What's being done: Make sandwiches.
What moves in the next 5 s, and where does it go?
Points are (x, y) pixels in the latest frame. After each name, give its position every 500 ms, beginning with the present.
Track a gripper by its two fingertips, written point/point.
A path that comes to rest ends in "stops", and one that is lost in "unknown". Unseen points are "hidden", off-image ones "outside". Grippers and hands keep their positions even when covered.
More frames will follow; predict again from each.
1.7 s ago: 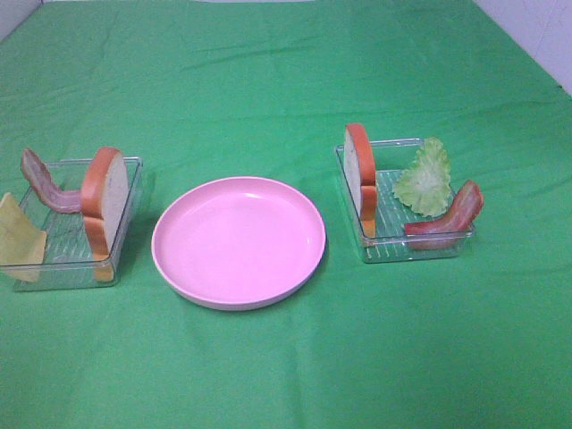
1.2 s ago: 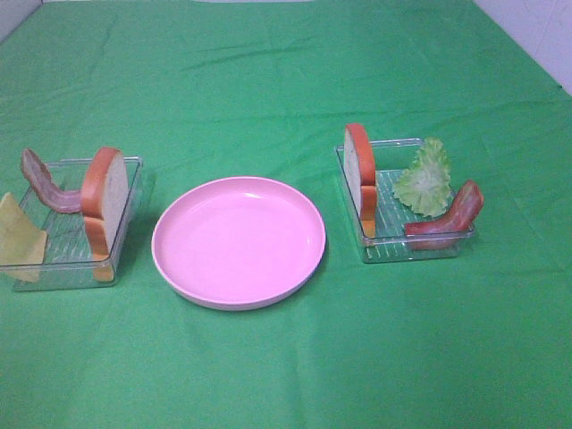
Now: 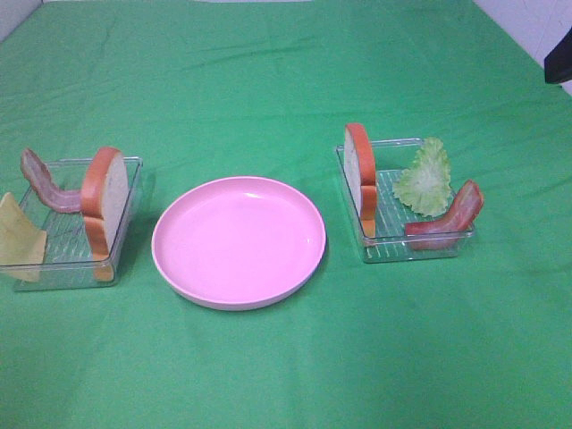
white bread slice: (359, 182) (359, 182) (359, 182) (359, 182) (361, 184) (352, 162) (330, 112) (281, 109) (227, 161) (210, 201) (212, 219)
right gripper: outside outside outside (325, 161)/(403, 141) (337, 171)/(384, 155) (347, 143)/(369, 131) (331, 89)/(356, 74) (285, 82)/(314, 67) (232, 134)/(262, 121) (216, 176)/(244, 164) (217, 194)/(244, 182)

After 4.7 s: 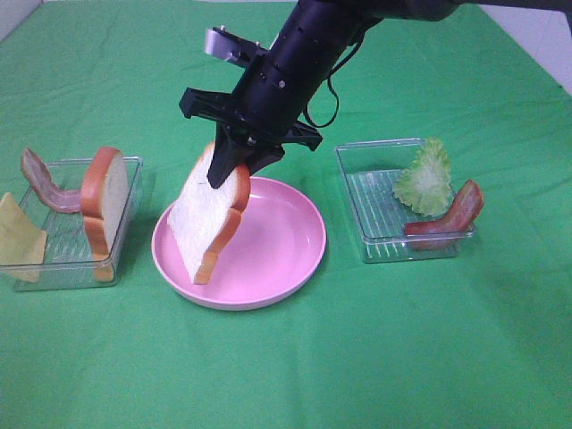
white bread slice: (209, 213) (215, 224) (239, 225) (253, 241) stops
green lettuce leaf: (424, 180) (424, 180) (424, 180) (424, 180) (424, 180) (424, 180) (423, 180) (423, 181) (423, 182) (384, 162) (340, 139)
right gripper: (214, 188)/(242, 176) (218, 199)/(248, 187) (223, 201)/(283, 190) (259, 181)/(314, 167) (323, 122)/(384, 96) (407, 84)/(474, 67) (424, 104)/(478, 93) (422, 137)/(459, 130) (421, 171)/(441, 167) (389, 149)/(402, 146) (350, 124)/(360, 122)

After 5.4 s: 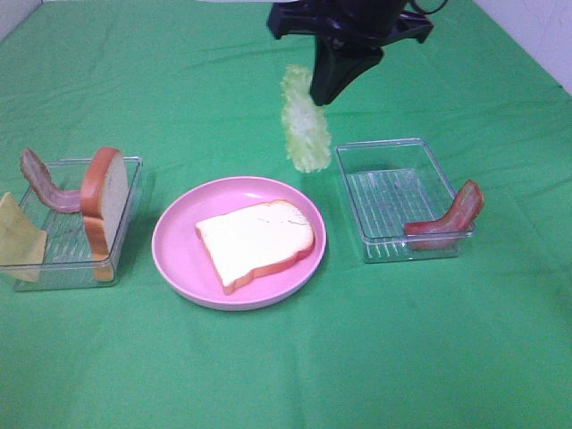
green lettuce leaf: (305, 120) (265, 180) (241, 227) (247, 228) (252, 229) stops
right gripper: (318, 105)/(326, 103) (274, 167)/(281, 164) (254, 215)/(261, 211) (275, 202)/(293, 189) (305, 163)/(357, 129) (382, 119)/(461, 91) (444, 143)/(531, 135) (437, 197)/(520, 193) (430, 209)/(511, 206) (444, 211)/(488, 209) (456, 200)/(480, 196)

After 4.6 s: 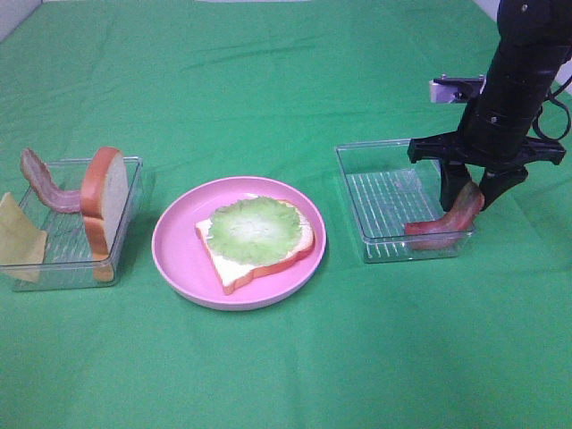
reddish bacon strip: (449, 221) (450, 210) (427, 198) (338, 207) (232, 224) (208, 208) (224, 220) (236, 222) (242, 224) (244, 231) (245, 232)
right gripper: (447, 211)/(483, 209) (459, 197)/(479, 193) (440, 182)/(450, 177) (351, 189)/(361, 183) (246, 207)/(256, 200) (219, 197)/(230, 190) (243, 206)/(253, 199) (263, 211)/(273, 203) (267, 204)/(299, 186) (261, 190)/(333, 152) (347, 158)/(432, 103)

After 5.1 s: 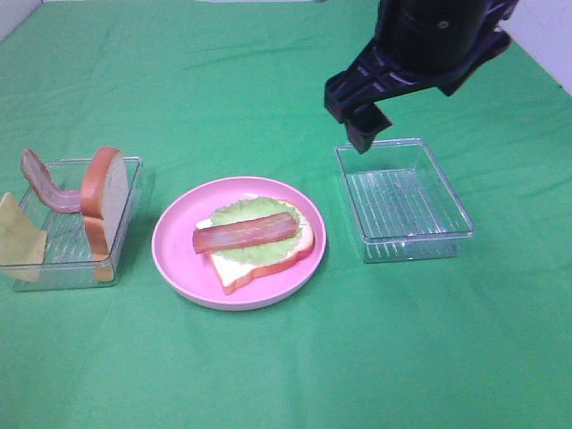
right gripper: (362, 153)/(448, 96) (460, 206)/(562, 140) outside outside outside outside outside outside outside outside outside

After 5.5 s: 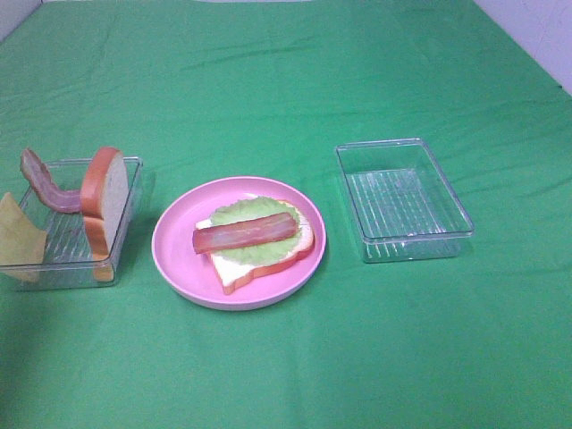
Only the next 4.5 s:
pinkish bacon strip: (49, 187) (49, 187) (49, 187) (49, 187) (49, 187) (49, 187) (50, 173) (87, 116) (168, 46) (283, 120)
left gripper: outside outside (43, 149)/(0, 159) (63, 175)/(0, 184) (64, 171)/(3, 181) (45, 172)/(19, 175) (37, 153)/(25, 152) (76, 89)/(64, 86) (161, 17)/(151, 14) (278, 89)/(264, 83)

